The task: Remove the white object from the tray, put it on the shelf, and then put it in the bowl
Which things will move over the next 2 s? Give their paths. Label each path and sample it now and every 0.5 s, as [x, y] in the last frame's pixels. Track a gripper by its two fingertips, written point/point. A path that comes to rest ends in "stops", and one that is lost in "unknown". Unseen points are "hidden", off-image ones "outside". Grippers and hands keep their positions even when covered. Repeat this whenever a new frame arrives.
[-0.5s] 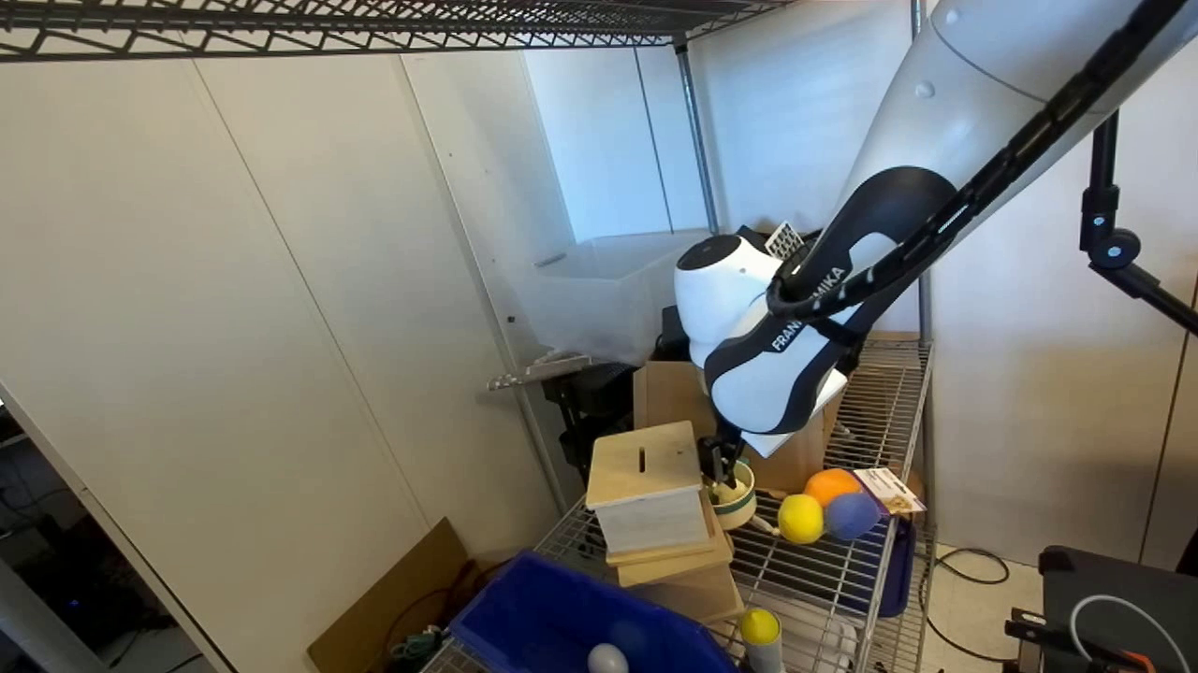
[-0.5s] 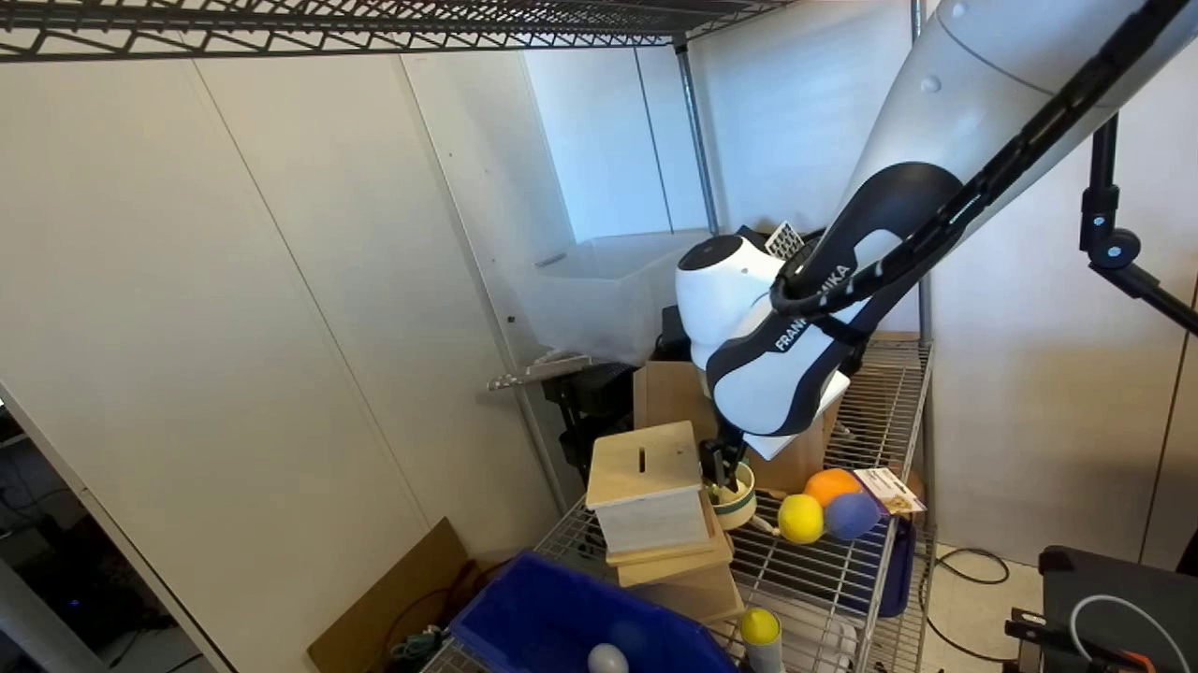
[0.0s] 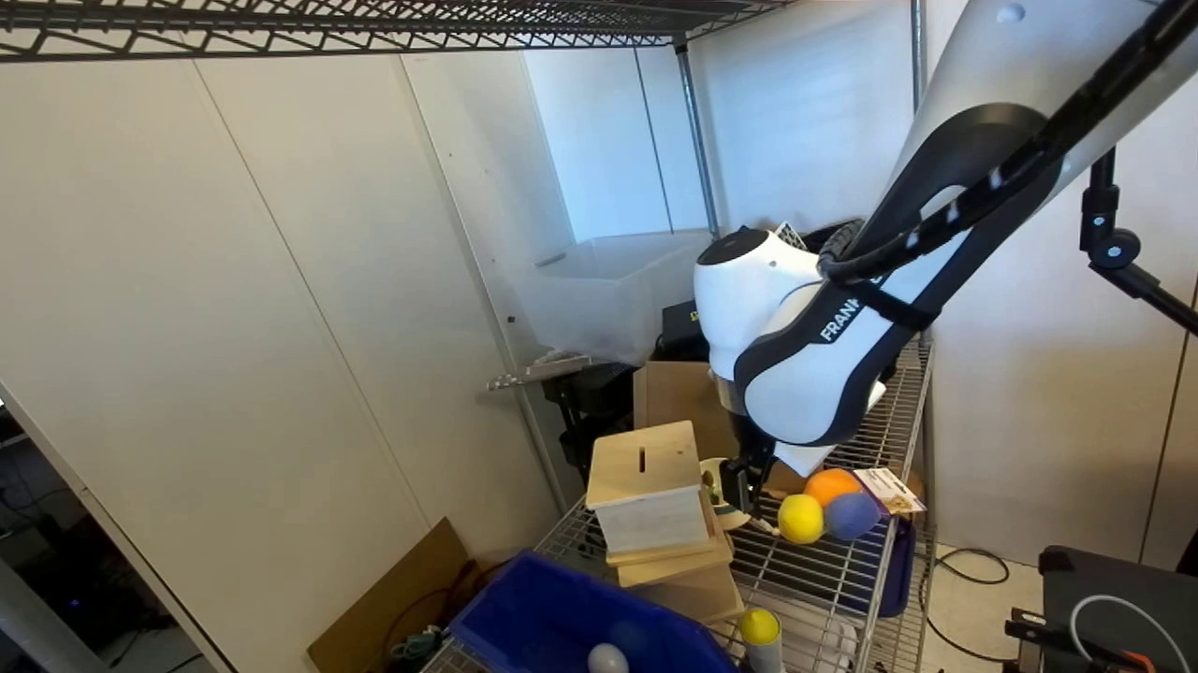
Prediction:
gripper: [796, 467]/[757, 511] [844, 491]/[811, 545] [877, 494]/[853, 557] [884, 490]/[865, 556] [884, 490]/[865, 556]

